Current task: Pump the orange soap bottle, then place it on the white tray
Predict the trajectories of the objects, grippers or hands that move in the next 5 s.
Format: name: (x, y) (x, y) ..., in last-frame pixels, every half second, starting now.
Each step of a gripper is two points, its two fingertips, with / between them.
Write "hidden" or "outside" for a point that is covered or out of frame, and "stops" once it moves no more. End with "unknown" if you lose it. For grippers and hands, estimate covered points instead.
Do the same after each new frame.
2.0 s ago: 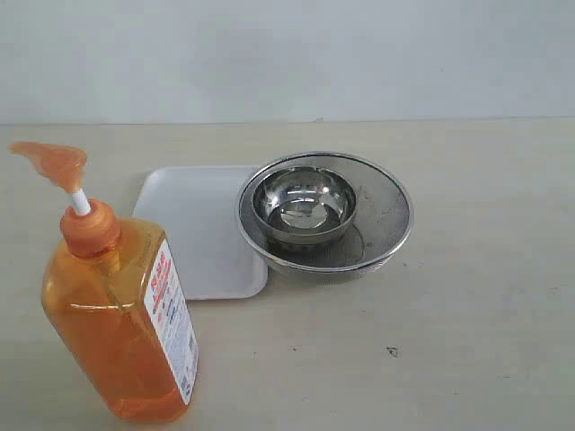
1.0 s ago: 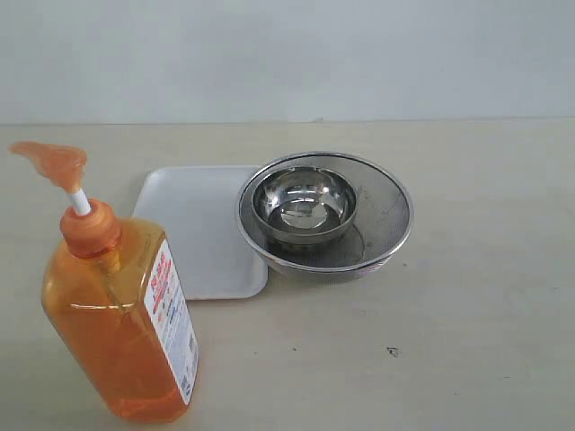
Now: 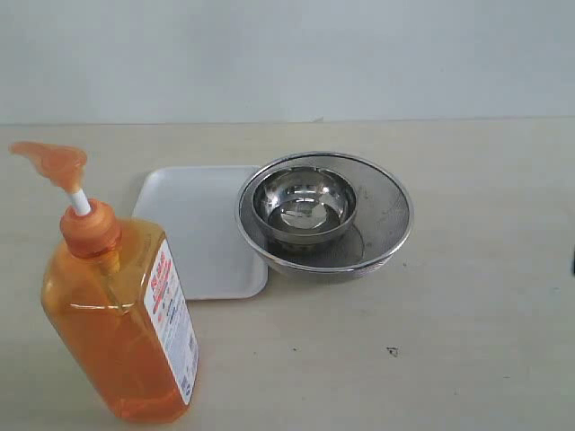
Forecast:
orange soap pump bottle: (119, 304) (119, 304) (119, 304) (119, 304) (119, 304) (119, 304) (119, 304) (119, 304) (119, 304) (135, 310) (144, 312)
robot's left gripper: outside outside outside outside outside outside outside (34, 302)/(37, 304) (40, 317)/(43, 320) (63, 318)/(66, 320) (77, 322)/(79, 324)
robot's right gripper: outside (540, 203)/(540, 203) (525, 232)/(525, 232) (516, 253)/(516, 253) (515, 256)/(515, 256) (462, 264)/(462, 264) (339, 250)/(339, 250) (287, 224)/(287, 224) (172, 247)/(172, 247) (175, 242)/(175, 242) (176, 241)/(176, 241)

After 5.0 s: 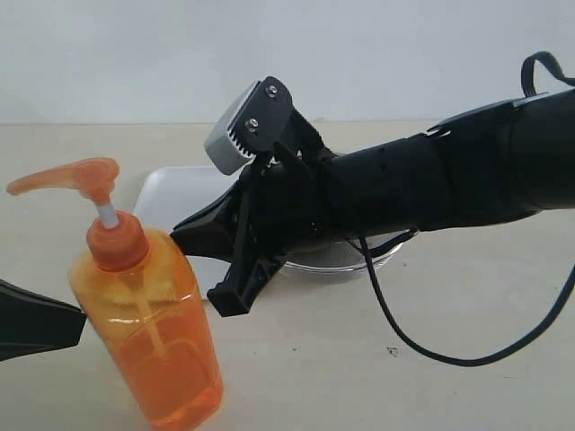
orange soap pump bottle: (144, 312) (162, 311) (167, 309) (171, 307) (170, 308) (170, 308) (170, 308) (170, 308) (170, 308) (170, 308) (172, 303)
robot's left gripper: (77, 322)/(79, 324) (102, 318)/(104, 320) (121, 318)/(122, 320) (113, 334)/(114, 337) (37, 296)/(40, 299) (32, 286)/(35, 289) (27, 266)/(30, 268) (26, 246)/(30, 248) (26, 242)/(30, 243) (72, 255)/(76, 256) (107, 271)/(110, 273)
robot's right gripper: (176, 241)/(176, 241) (179, 237)/(179, 237) (183, 235)/(183, 235) (209, 212)/(209, 212) (283, 180)/(283, 180) (402, 398)/(402, 398) (306, 386)/(357, 314) (229, 396)/(295, 292) (173, 413)/(241, 297) (183, 362)/(252, 258) (168, 361)/(229, 256)

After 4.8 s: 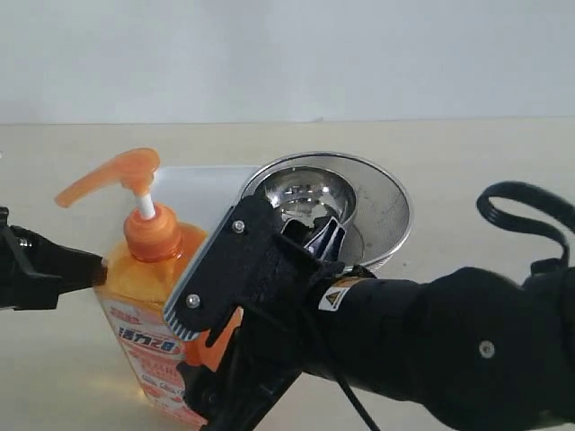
orange soap pump bottle: (172, 305) (172, 301) (173, 300) (176, 298) (175, 279) (171, 233) (166, 188) (310, 91) (447, 75) (468, 105) (442, 132)
robot's left gripper: (101, 265)/(104, 266) (113, 286)/(115, 287) (115, 281)/(118, 283) (116, 280)/(118, 282) (119, 272)/(122, 273) (96, 233)/(99, 234) (53, 201)/(56, 202) (54, 192)/(57, 193) (51, 171)/(55, 172) (87, 69)/(90, 69) (183, 12)/(186, 14)
robot's right gripper: (188, 367)/(250, 262) (139, 344)/(208, 241) (126, 324)/(201, 229) (133, 311)/(194, 240) (113, 331)/(168, 249) (102, 317)/(159, 235) (107, 216)/(177, 133) (271, 48)/outside (404, 35)/outside (435, 78)/(503, 30) (403, 104)/(465, 75)

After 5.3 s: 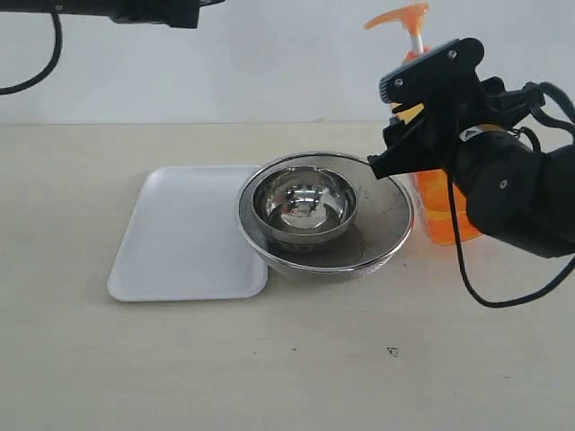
orange soap pump bottle: (434, 146) (420, 156) (417, 156) (417, 156) (417, 156) (417, 156) (420, 157) (424, 158) (426, 158) (421, 156) (415, 154)
white rectangular tray: (194, 233) (190, 233) (185, 233) stops
metal mesh strainer: (324, 216) (319, 217) (315, 218) stops
small steel bowl: (305, 207) (299, 208) (296, 209) stops
robot's left gripper: outside outside (343, 7)/(345, 9) outside (379, 28)/(381, 30) (378, 28)/(380, 30) (374, 36)/(377, 38) (374, 48)/(376, 49) (381, 47)/(384, 48) (380, 39)/(382, 41) (378, 9)/(380, 11)
robot's right gripper: (396, 122)/(454, 93) (380, 136)/(432, 104) (375, 139)/(426, 105) (374, 139)/(425, 105) (373, 139)/(424, 105) (373, 140)/(423, 105) (374, 140)/(424, 105) (377, 141)/(426, 106) (377, 140)/(428, 106) (375, 139)/(426, 106) (367, 135)/(420, 106)

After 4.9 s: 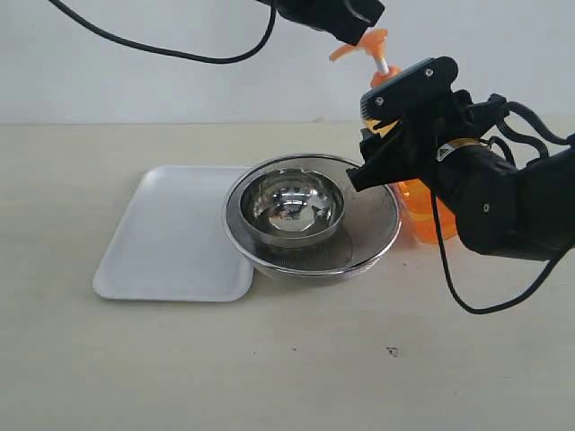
orange soap pump bottle: (415, 154) (415, 154) (418, 154) (418, 154) (419, 154) (420, 154) (421, 154) (422, 154) (425, 129) (428, 105) (431, 81)
robot's left gripper: (378, 8)/(381, 10) (372, 28)/(374, 31) (374, 34)/(376, 37) (375, 35)/(377, 37) (376, 39)/(379, 41) (377, 41)/(379, 44) (376, 51)/(378, 53) (377, 54)/(379, 56) (376, 38)/(378, 41) outside outside
robot's right gripper: (367, 135)/(419, 106) (367, 134)/(420, 106) (368, 134)/(421, 106) (369, 134)/(422, 106) (369, 134)/(422, 106) (369, 134)/(422, 106) (371, 134)/(423, 105) (371, 134)/(424, 105) (370, 134)/(422, 105) (373, 133)/(426, 101) (379, 50)/(442, 9)

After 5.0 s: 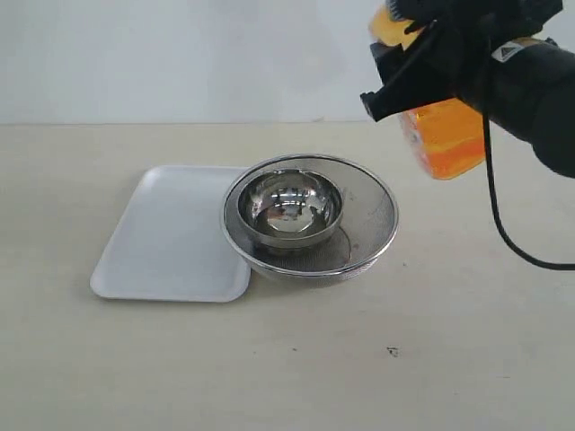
orange soap pump bottle: (431, 81) (231, 51) (158, 97) (157, 135) (162, 150) (162, 150) (160, 148) (159, 147) (160, 148) stops
robot's right gripper: (379, 50)/(442, 9) outside (97, 54)/(157, 34) (109, 112)/(163, 90) (113, 127)/(165, 103) (113, 128)/(165, 104) (112, 127)/(166, 104) (108, 115)/(163, 93) (110, 121)/(165, 99) (92, 96)/(176, 72) (80, 72)/(171, 48)

